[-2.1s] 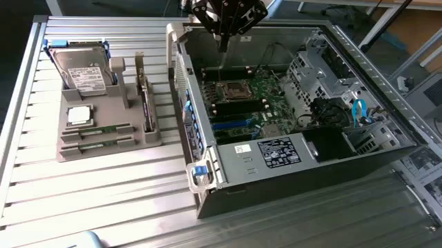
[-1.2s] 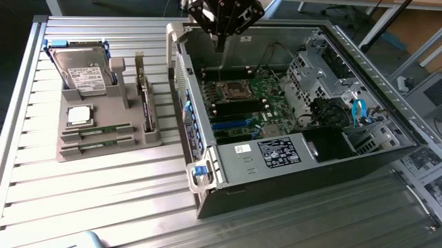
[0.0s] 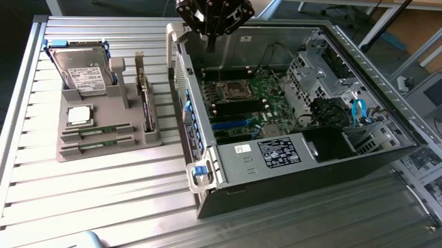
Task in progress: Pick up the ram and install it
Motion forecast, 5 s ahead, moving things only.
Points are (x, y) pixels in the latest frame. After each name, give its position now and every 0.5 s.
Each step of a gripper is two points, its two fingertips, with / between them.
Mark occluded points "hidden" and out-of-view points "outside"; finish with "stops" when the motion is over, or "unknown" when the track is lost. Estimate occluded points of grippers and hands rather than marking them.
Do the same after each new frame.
gripper: (209, 49)/(209, 49) (206, 49)/(206, 49) (203, 49)/(203, 49) (201, 50)/(201, 50) (198, 50)/(198, 50) (195, 50)/(195, 50) (193, 50)/(193, 50) (190, 50)/(190, 50) (188, 50)/(188, 50) (186, 50)/(186, 50) (183, 50)/(183, 50)

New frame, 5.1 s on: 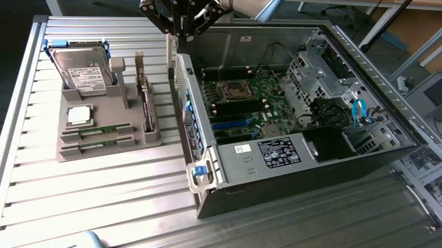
gripper: (182, 50)/(182, 50) (179, 50)/(179, 50) (176, 50)/(175, 50) (173, 50)/(173, 50) (170, 50)/(169, 50) (166, 51)/(165, 51) (163, 51)/(162, 51) (160, 51)/(160, 51) (156, 51)/(156, 51) (152, 51)/(152, 51) (149, 51)/(149, 51)

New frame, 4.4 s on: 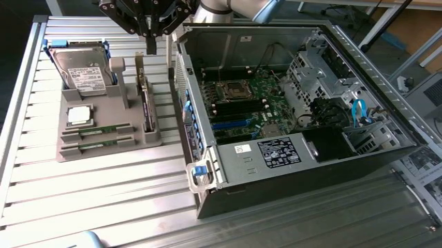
gripper: (153, 51)/(153, 51) (150, 51)/(149, 51) (146, 51)/(146, 51) (143, 51)/(142, 51) (139, 51)/(138, 51) (135, 51)/(135, 51) (131, 51)/(131, 51) (128, 52)/(127, 52) (124, 52)/(124, 52) (120, 52)/(120, 52) (117, 52)/(117, 52)

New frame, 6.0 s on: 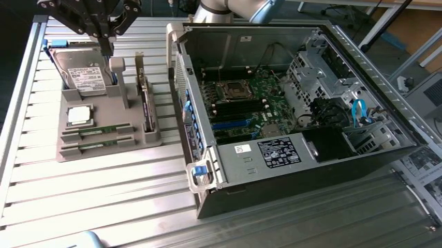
gripper: (109, 52)/(109, 52) (106, 52)/(106, 52) (103, 52)/(102, 52) (98, 52)/(97, 52) (94, 52)/(93, 52) (89, 52)/(89, 52) (86, 52)/(85, 52) (82, 52)/(82, 52) (79, 53)/(78, 53) (74, 53)/(74, 53) (69, 53)/(69, 53)

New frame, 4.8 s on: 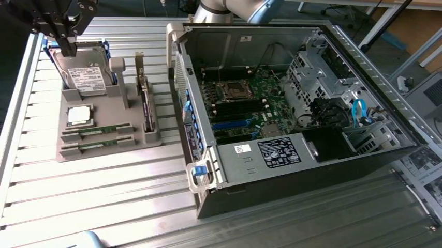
gripper: (71, 53)/(71, 53) (67, 53)/(66, 53) (61, 53)/(61, 53) (59, 53)/(59, 53) (59, 53)/(59, 53) (59, 54)/(59, 54) (59, 55)/(59, 55) (59, 57)/(58, 57) stops

